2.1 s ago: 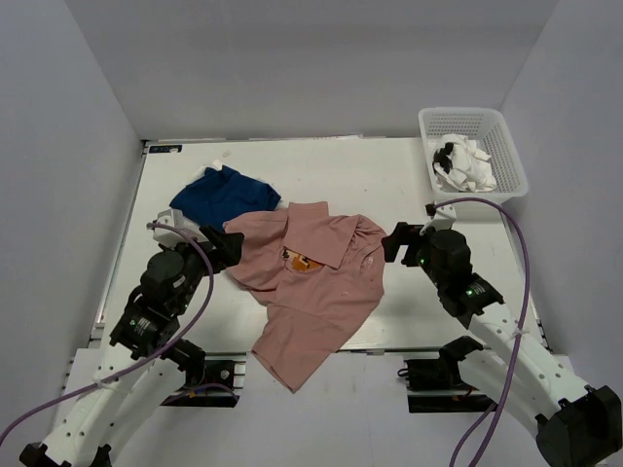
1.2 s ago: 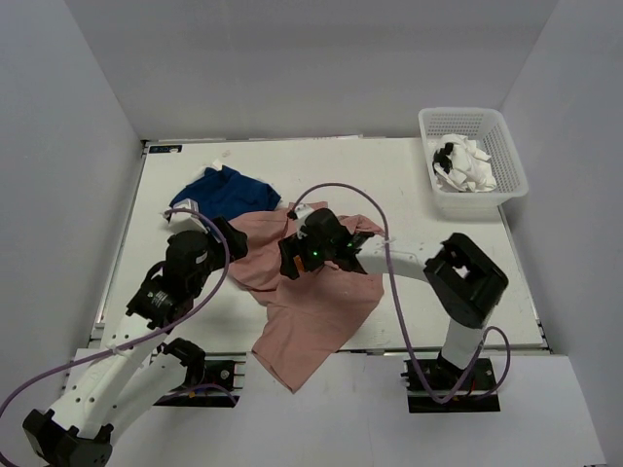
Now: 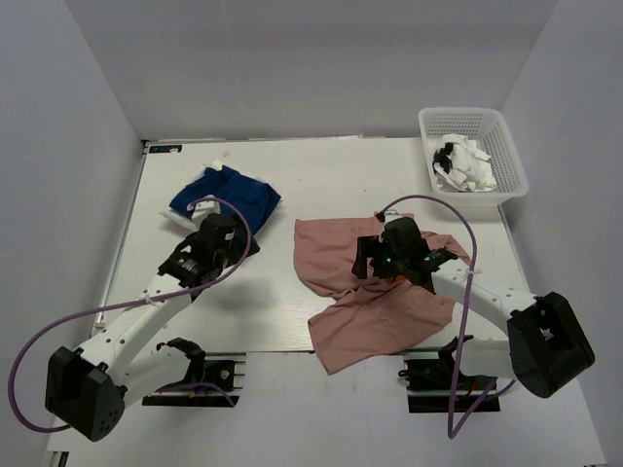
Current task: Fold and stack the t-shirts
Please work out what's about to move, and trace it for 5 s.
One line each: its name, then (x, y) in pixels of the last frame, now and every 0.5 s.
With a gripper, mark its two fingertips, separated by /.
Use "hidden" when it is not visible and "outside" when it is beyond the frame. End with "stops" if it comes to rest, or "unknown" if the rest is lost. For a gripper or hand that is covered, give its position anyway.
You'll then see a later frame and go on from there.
folded blue t-shirt: (224, 200) (224, 204) (214, 194) (194, 169) (193, 168) (193, 168) (193, 168) (193, 163) (191, 152) stops
folded white t-shirt: (216, 205) (217, 208) (207, 199) (184, 179) (183, 178) (183, 178) (183, 178) (182, 174) (179, 162) stops
robot's left gripper: (225, 253)/(254, 240) (266, 243)/(295, 244) (252, 218)/(279, 215) (239, 179)/(265, 175) (217, 198)/(245, 188) (186, 214)/(202, 190) (187, 216)/(197, 190) (185, 204)/(194, 180) (180, 184)/(189, 165) (181, 182)/(188, 162) (148, 152)/(163, 126)
robot's right gripper: (353, 270)/(380, 267) (352, 262)/(379, 256) (358, 258)/(385, 253) (357, 249)/(385, 245) (353, 253)/(379, 249) (350, 256)/(376, 251) (349, 257)/(374, 253) (346, 255)/(371, 251) (342, 252)/(368, 248) (342, 251)/(367, 248) (347, 244)/(374, 240)

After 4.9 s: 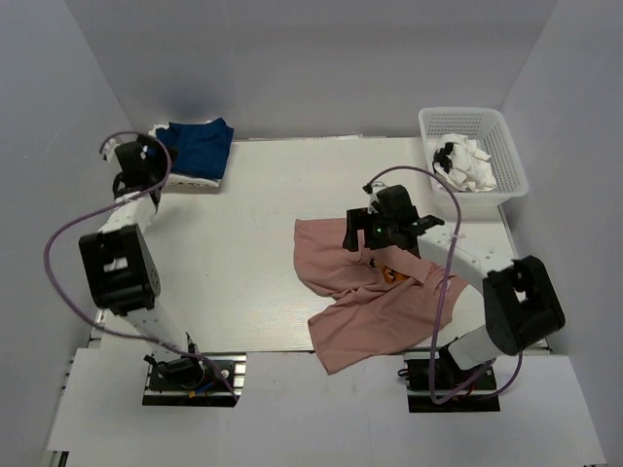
pink printed t-shirt: (374, 286) (374, 286) (374, 286) (374, 286) (360, 281) (339, 267) (332, 247) (330, 245) (321, 237) (306, 205) (323, 201)
robot's left gripper: (163, 173)/(175, 149) (192, 188)/(209, 172) (260, 242)/(282, 233) (294, 231)/(307, 230) (274, 244)/(274, 244) (244, 273)/(244, 273) (242, 263)/(242, 263) (241, 267)/(241, 267) (241, 239)/(241, 239) (182, 148)/(182, 148) (112, 121)/(112, 121)
robot's right gripper: (344, 245)/(370, 241) (367, 250)/(395, 251) (393, 256)/(423, 262) (413, 264)/(443, 275) (402, 277)/(431, 288) (342, 215)/(367, 220) (370, 237)/(399, 240) (381, 308)/(410, 313) (381, 256)/(381, 256) (468, 130)/(468, 130) (530, 100)/(530, 100)

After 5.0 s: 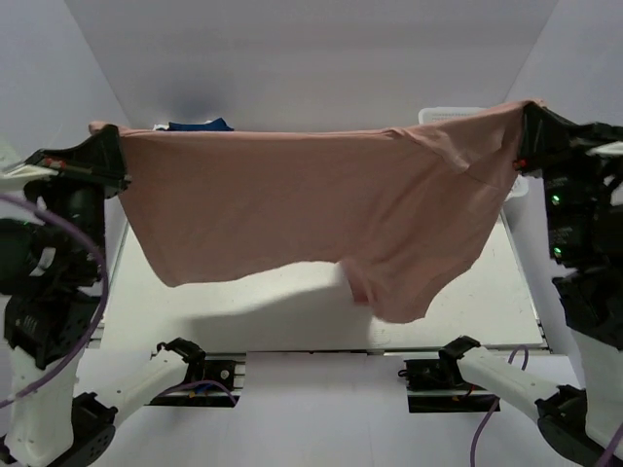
pink printed t-shirt: (323, 200) (318, 173) (315, 139) (311, 141) (318, 173) (325, 206) (331, 221) (337, 194) (349, 204) (325, 229) (321, 260)
robot's left gripper: (112, 121)/(112, 121) (199, 86)/(199, 86) (204, 25)/(204, 25) (208, 179)/(208, 179) (216, 276)/(216, 276) (229, 313)/(229, 313) (227, 259)/(227, 259) (166, 143)/(166, 143) (79, 120)/(79, 120) (98, 114)/(98, 114) (211, 173)/(215, 171)
robot's right gripper: (530, 100)/(530, 100) (420, 68)/(420, 68) outside (414, 167)/(414, 167) (407, 273)/(407, 273) (426, 301)/(426, 301) (436, 262)/(436, 262) (543, 112)/(543, 112) outside (609, 69)/(609, 69) (417, 159)/(417, 159)

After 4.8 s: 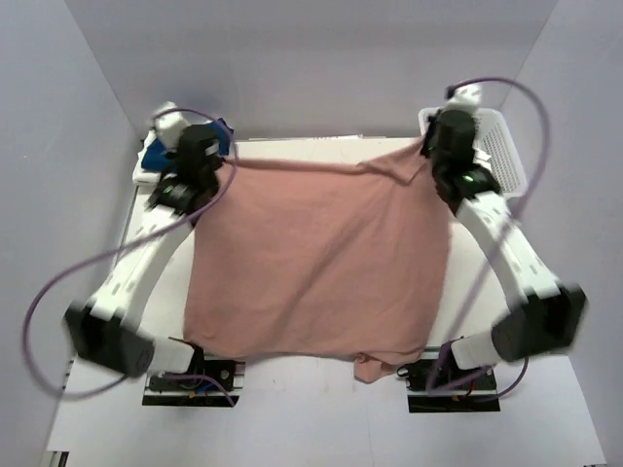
pink printed t-shirt: (320, 259) (321, 264) (321, 264) (321, 263) (322, 262) (322, 261) (323, 257) (326, 244) (329, 231) (331, 224) (331, 224)
robot's left gripper: (200, 151)/(200, 151) (205, 190)/(229, 176) (221, 216)/(248, 204) (224, 251)/(251, 239) (223, 253)/(249, 242) (219, 245)/(247, 235) (231, 222)/(258, 215) (237, 197)/(263, 191) (225, 207)/(253, 200) (219, 264)/(247, 251) (231, 286)/(252, 277)
robot's right gripper: (436, 133)/(436, 133) (387, 164)/(414, 168) (379, 197)/(406, 201) (359, 203)/(381, 209) (341, 130)/(360, 137) (370, 188)/(396, 193) (387, 239)/(415, 244) (381, 195)/(407, 199) (374, 189)/(401, 189) (379, 237)/(406, 242) (394, 243)/(422, 250)

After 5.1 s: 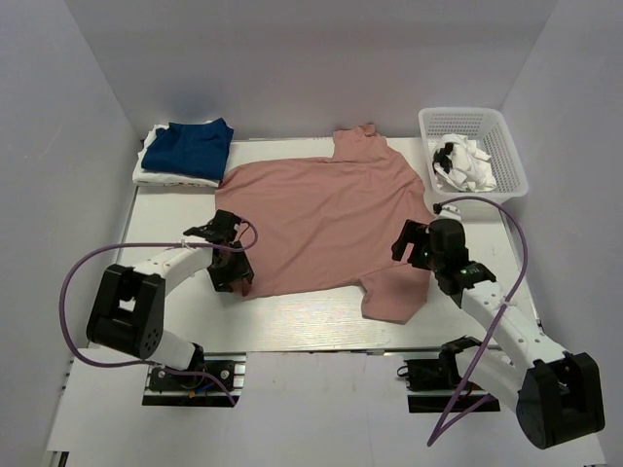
pink printed t-shirt: (331, 224) (331, 224) (331, 224) (331, 224) (330, 222) (325, 211) (327, 201) (326, 198) (326, 197) (327, 207) (326, 239)
robot's left gripper: (231, 289)/(249, 282) (235, 286)/(236, 285) (232, 286)/(232, 286) (231, 285)/(231, 285) (231, 284)/(231, 284) (227, 264)/(227, 264) (224, 230)/(224, 230) (207, 222)/(231, 208) (218, 223)/(243, 209) (227, 241)/(252, 227) (213, 300)/(239, 280)
robot's right gripper: (394, 246)/(422, 253) (395, 257)/(423, 264) (391, 292)/(419, 299) (386, 310)/(406, 316) (399, 308)/(399, 308) (393, 253)/(393, 253) (389, 201)/(389, 201) (364, 177)/(390, 182) (366, 202)/(393, 207) (381, 230)/(408, 237) (398, 288)/(425, 300)

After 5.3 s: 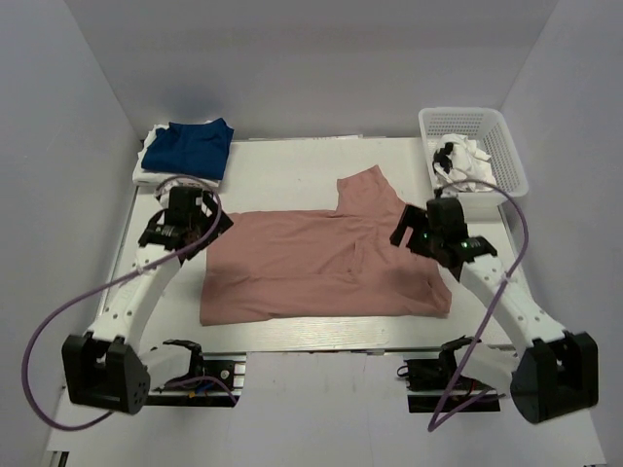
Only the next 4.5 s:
pink printed t-shirt: (326, 259) (326, 259) (326, 259) (326, 259) (327, 258) (328, 265) (328, 275) stops
robot's left gripper: (202, 245)/(228, 224) (195, 227)/(219, 210) (206, 222)/(217, 215) (214, 218)/(214, 217) (211, 223)/(212, 222) (203, 230)/(203, 229) (201, 241)/(202, 240) (195, 288)/(206, 273) (197, 280)/(218, 256) (207, 285)/(223, 259)
robot's right gripper: (392, 237)/(420, 247) (376, 170)/(403, 175) (371, 167)/(396, 168) (374, 171)/(380, 171) (376, 168)/(376, 168) (394, 191)/(394, 191) (413, 224)/(413, 224) (407, 278)/(420, 281) (389, 266)/(416, 272) (374, 266)/(399, 269)

